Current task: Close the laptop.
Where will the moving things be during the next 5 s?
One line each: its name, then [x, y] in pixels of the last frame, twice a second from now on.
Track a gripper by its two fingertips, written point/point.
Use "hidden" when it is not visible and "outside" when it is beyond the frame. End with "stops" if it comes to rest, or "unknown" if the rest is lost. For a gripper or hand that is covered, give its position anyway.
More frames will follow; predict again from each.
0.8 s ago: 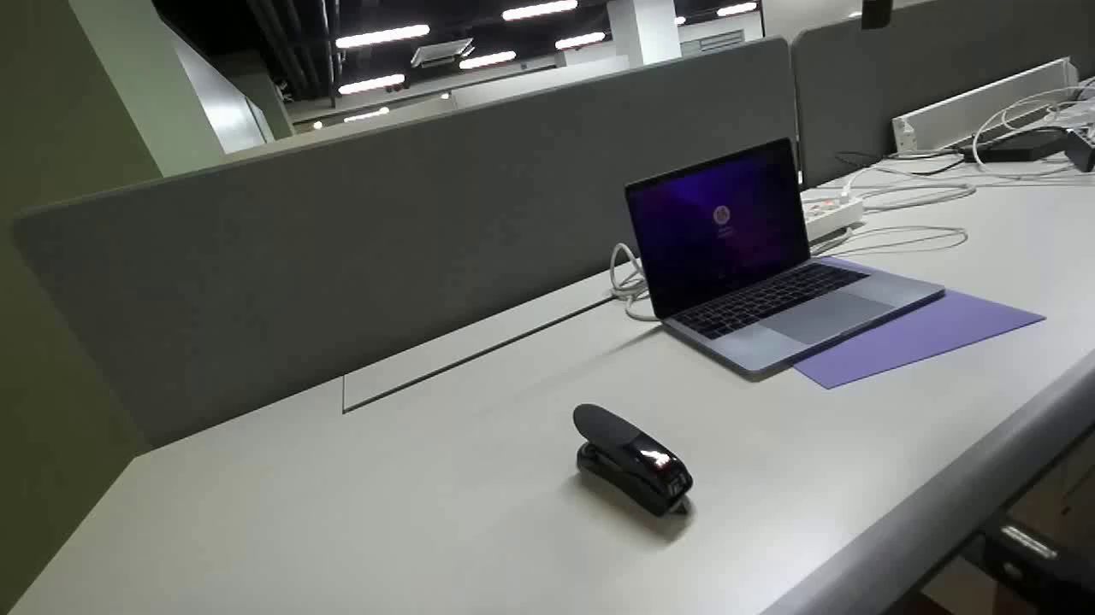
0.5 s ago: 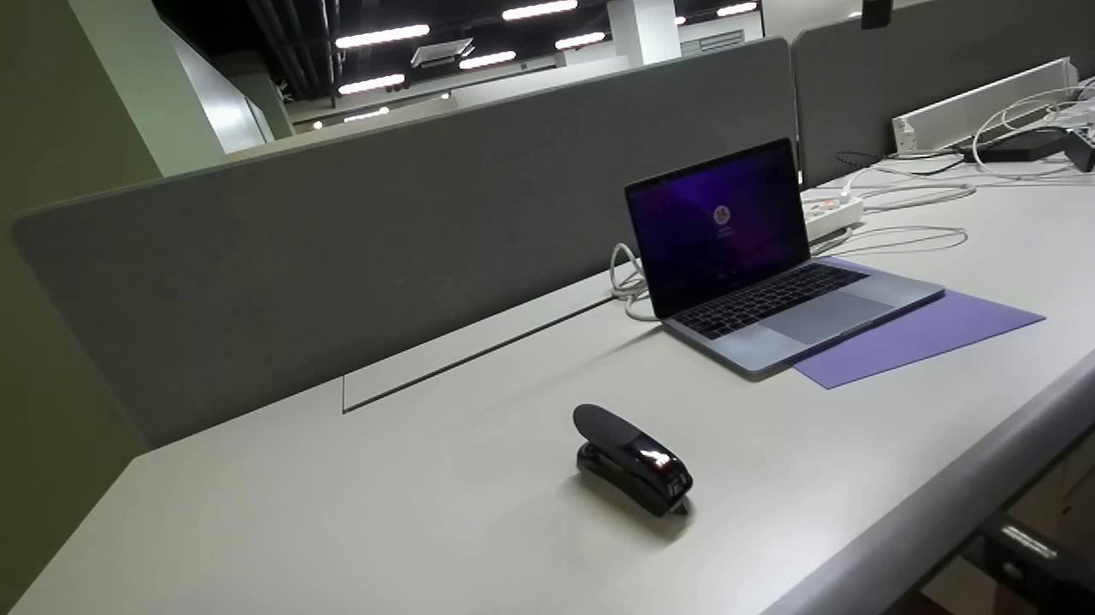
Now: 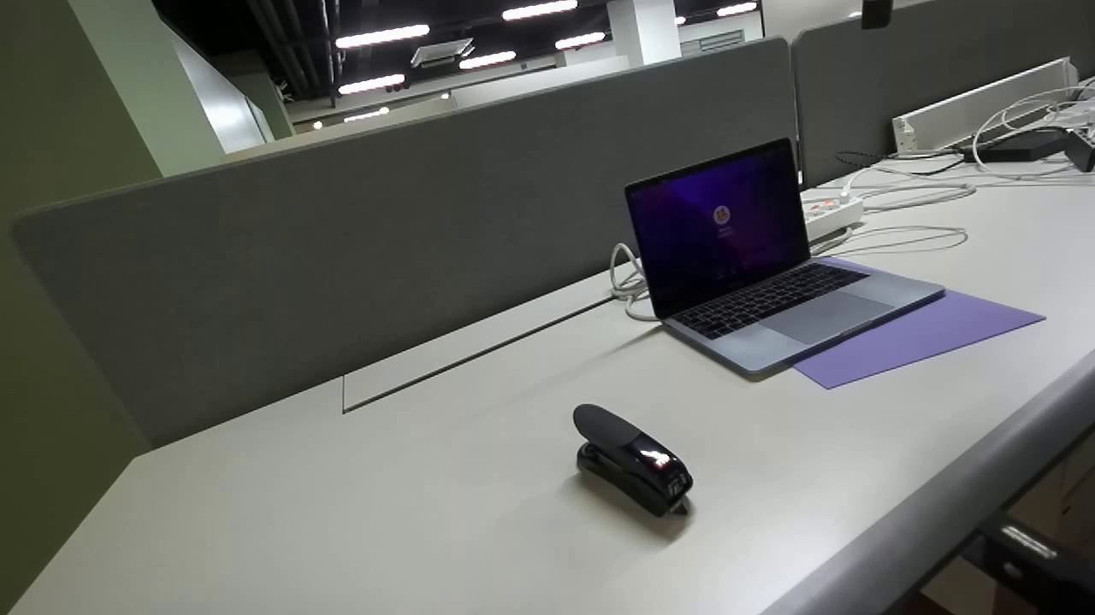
black robot gripper: [832, 0]/[874, 26] [832, 0]/[874, 26] [802, 11]/[844, 29] [769, 23]/[812, 32] [737, 34]/[780, 36] [722, 65]/[766, 63] [707, 95]/[752, 90] [689, 122]/[736, 114] [683, 140]/[731, 130] [684, 153]/[732, 143] [681, 167]/[727, 155]

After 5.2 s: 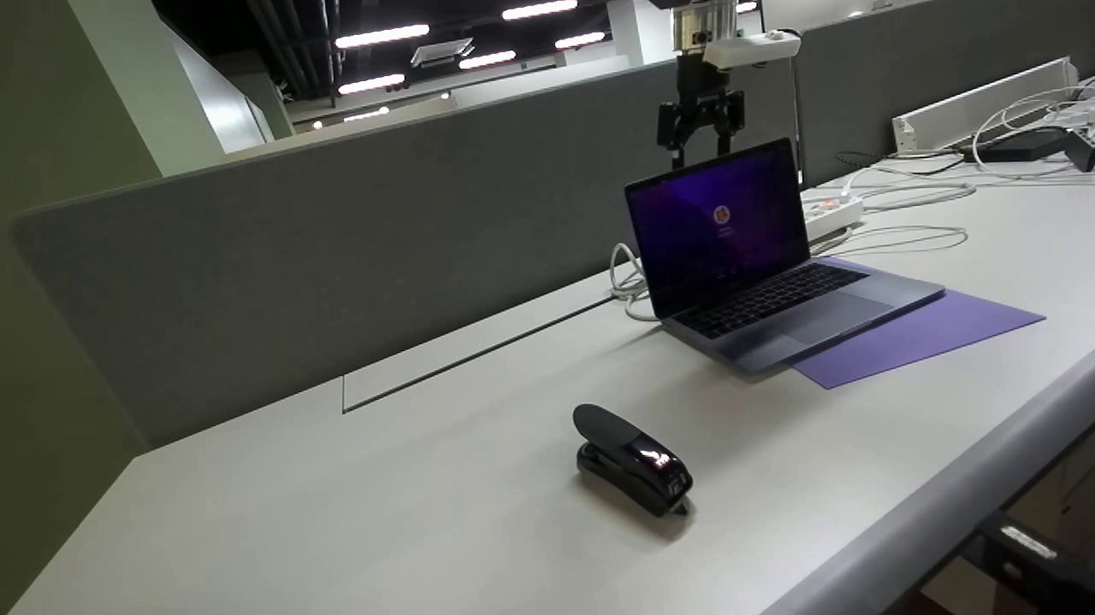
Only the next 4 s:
gray laptop: [758, 268] [758, 268] [763, 270] [771, 273] [784, 282] [793, 296] [799, 304] [800, 312] [799, 315]
black robot gripper: [679, 173]/[724, 161] [673, 181]/[717, 167] [686, 182]/[731, 168] [712, 188]/[760, 172] [748, 215]/[799, 200] [783, 247]/[836, 230] [807, 278]/[859, 260] [822, 306]/[873, 289] [826, 316]/[877, 302]

